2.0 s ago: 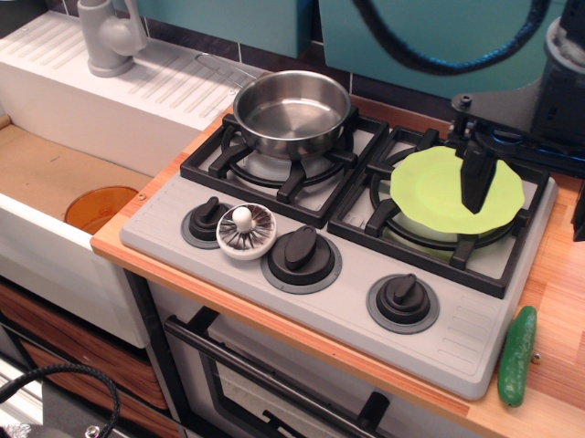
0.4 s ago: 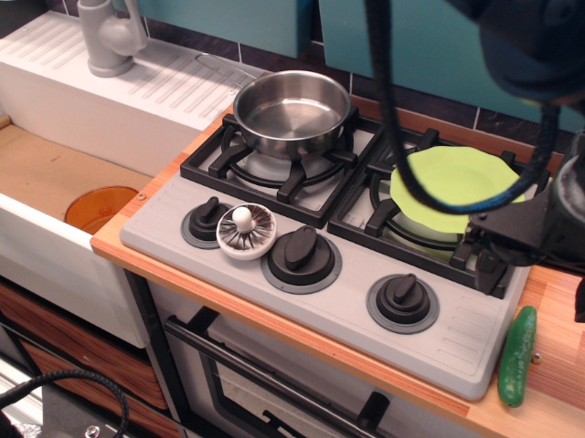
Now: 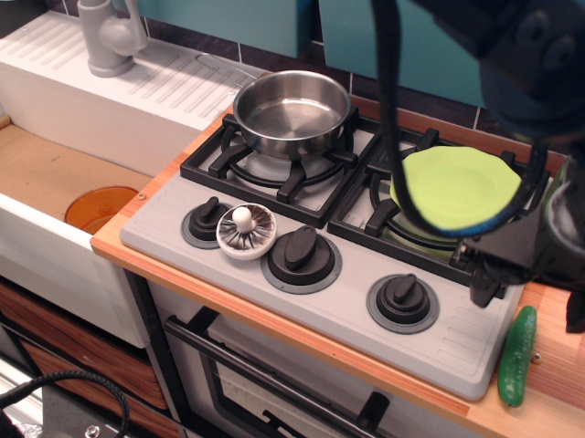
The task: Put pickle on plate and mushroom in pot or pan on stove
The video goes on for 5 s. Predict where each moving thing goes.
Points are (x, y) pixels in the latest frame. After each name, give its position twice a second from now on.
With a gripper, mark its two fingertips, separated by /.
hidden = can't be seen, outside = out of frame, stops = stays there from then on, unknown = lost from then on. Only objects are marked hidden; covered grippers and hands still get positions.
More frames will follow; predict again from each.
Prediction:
green pickle: (517, 356) (517, 356) (517, 356) (530, 358) (550, 361) (564, 362) (553, 359) (551, 351) (555, 270) (520, 184) (489, 153)
black robot gripper: (479, 306)/(574, 332) (480, 327)/(572, 354) (481, 334)/(570, 361) (491, 343)/(575, 370) (504, 360)/(580, 385) (517, 377)/(583, 399) (528, 390)/(574, 404) (523, 383)/(568, 397) (525, 297)/(572, 312) (489, 209)/(533, 221) (462, 177)/(500, 188)

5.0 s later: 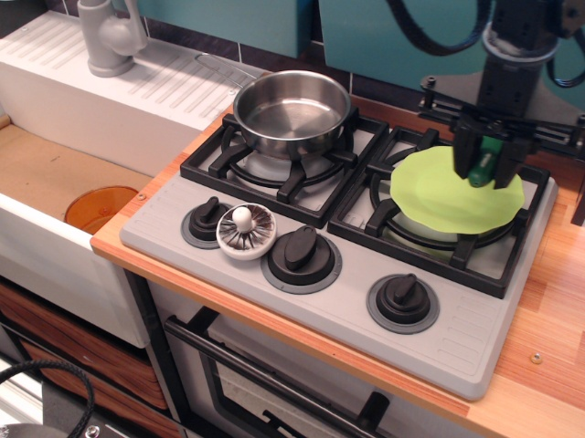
green pickle: (489, 153) (464, 146) (448, 153) (432, 159) (424, 165) (428, 168) stops
black robot gripper: (462, 177)/(500, 188) (437, 162)/(477, 173) (416, 143)/(473, 159) (396, 124)/(468, 144) (357, 115)/(438, 139) (293, 118)/(369, 147) (229, 121)/(300, 156) (219, 166)/(294, 201) (210, 211)/(288, 246) (207, 230)/(284, 265) (207, 232)/(281, 262)

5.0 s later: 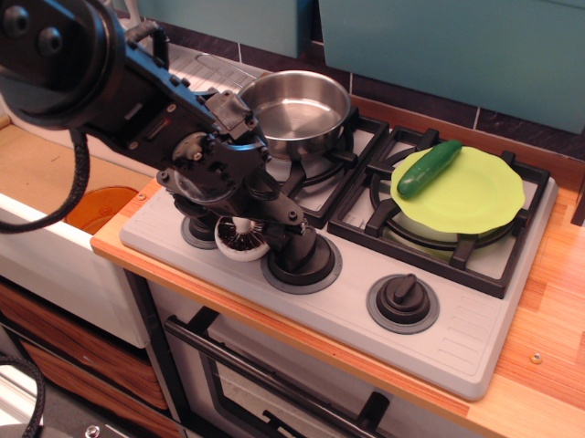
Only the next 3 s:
white toy mushroom: (244, 233) (244, 234) (241, 224) (243, 186) (271, 114) (295, 69) (287, 67)
black robot gripper: (207, 232)/(281, 262) (209, 232)/(279, 260) (207, 220)/(275, 245) (208, 181)/(277, 202) (240, 107)/(306, 129) (266, 62)/(325, 82) (259, 60)/(316, 79)

